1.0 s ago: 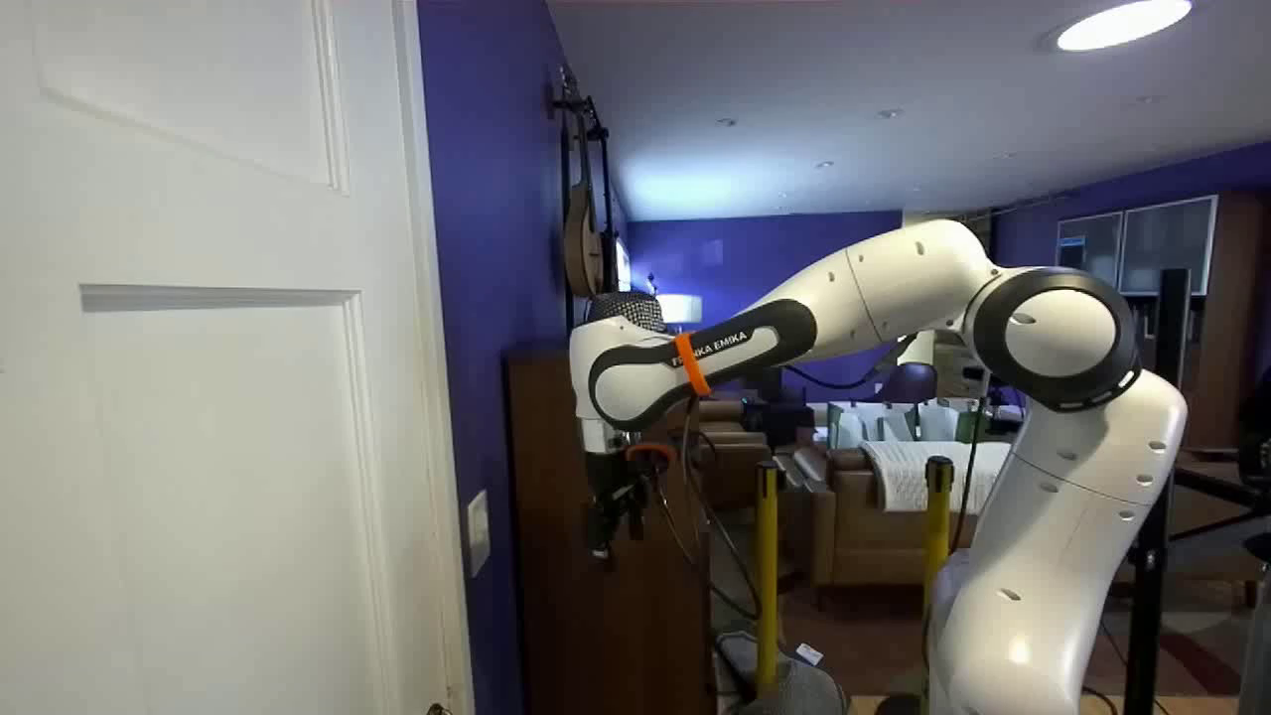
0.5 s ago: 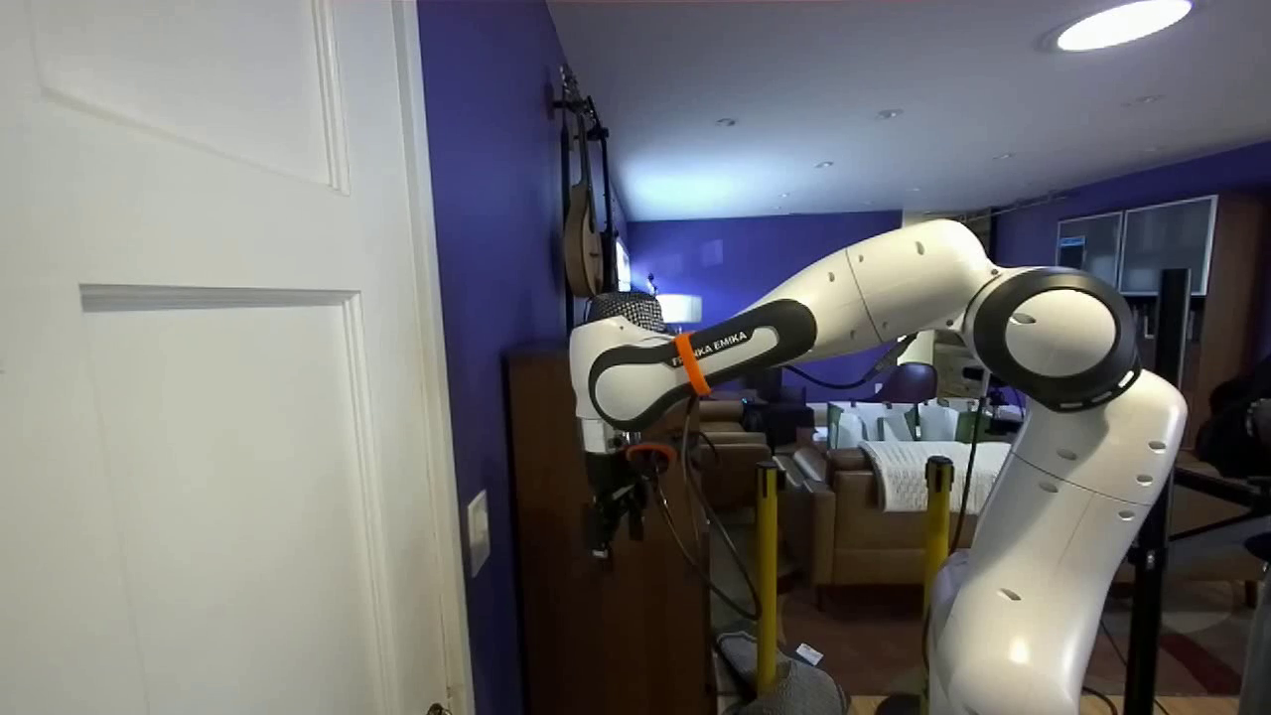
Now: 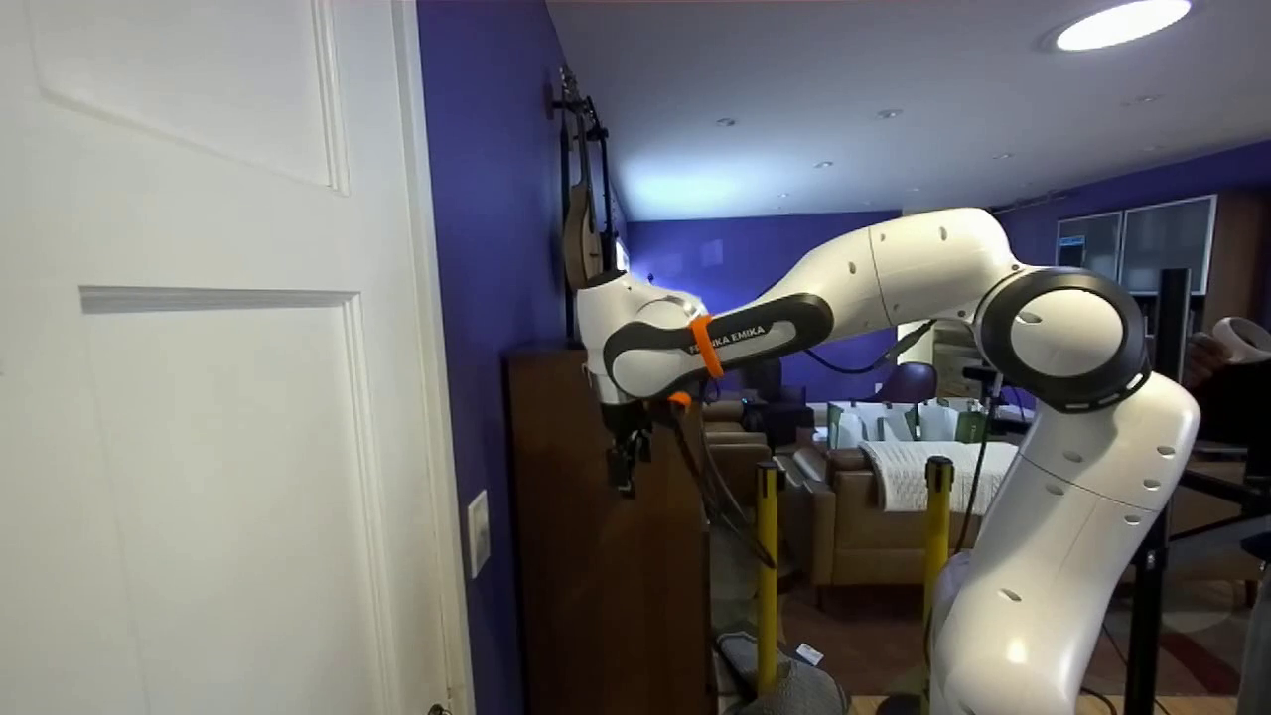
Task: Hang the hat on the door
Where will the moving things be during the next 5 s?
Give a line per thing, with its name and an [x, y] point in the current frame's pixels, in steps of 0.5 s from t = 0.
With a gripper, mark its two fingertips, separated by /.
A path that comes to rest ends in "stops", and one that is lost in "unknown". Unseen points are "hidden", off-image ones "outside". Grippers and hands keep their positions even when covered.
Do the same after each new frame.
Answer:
black and white checkered hat: hidden hidden [626, 322] [626, 322] [626, 322] [626, 322] [626, 322] [624, 322] [616, 321] [590, 320] [575, 346]
gripper: [647, 460]/[630, 494] [644, 390]/[631, 425] [642, 366]/[628, 401] [638, 285]/[618, 317] [641, 275]/[615, 300] [630, 285]/[602, 303] [618, 296]/[600, 307] [614, 306]/[611, 309] [611, 305]/[610, 306] [587, 300]/[587, 302] [577, 318]/[578, 319]

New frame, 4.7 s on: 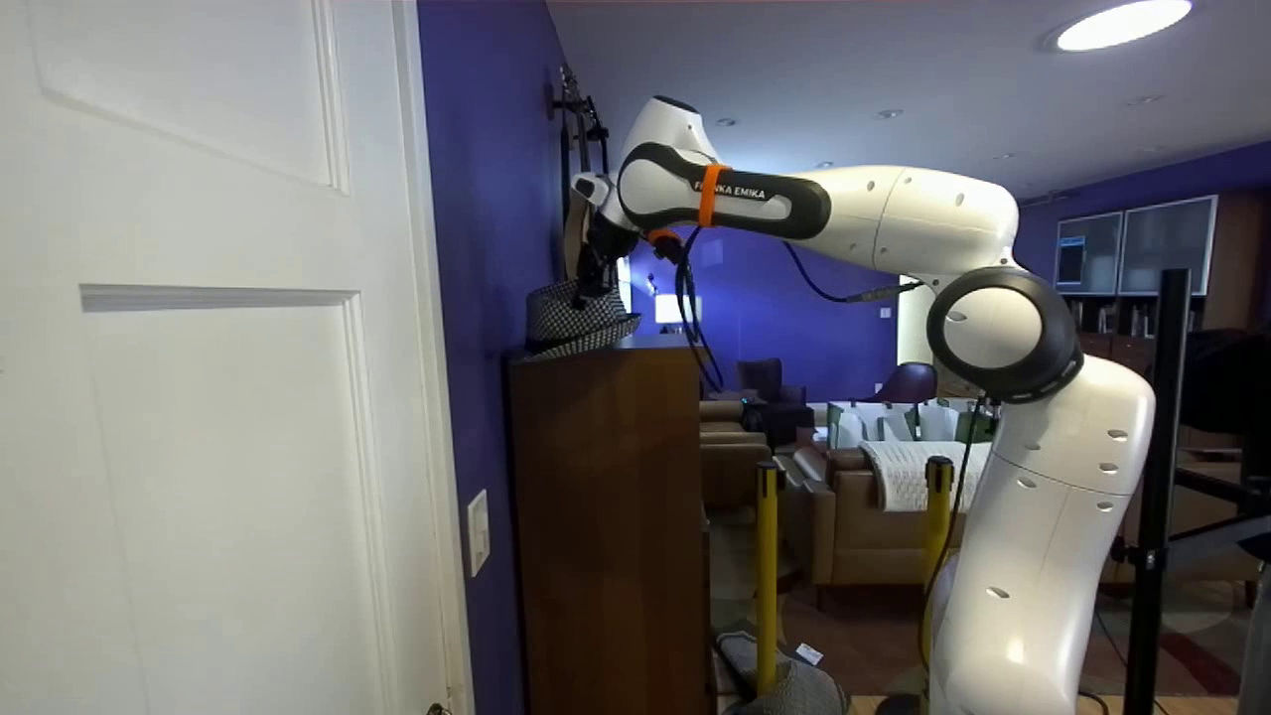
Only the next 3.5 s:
black and white checkered hat: [576, 320] [574, 368] [557, 379] [538, 388] [516, 407] [512, 427] [519, 462] [532, 524]
gripper: [578, 305]/[579, 306] [579, 327]/[580, 328] [580, 328]/[581, 330] [555, 338]/[557, 340] [534, 347]/[536, 348] [540, 354]/[542, 355] [538, 381]/[541, 381] [556, 429]/[559, 430]

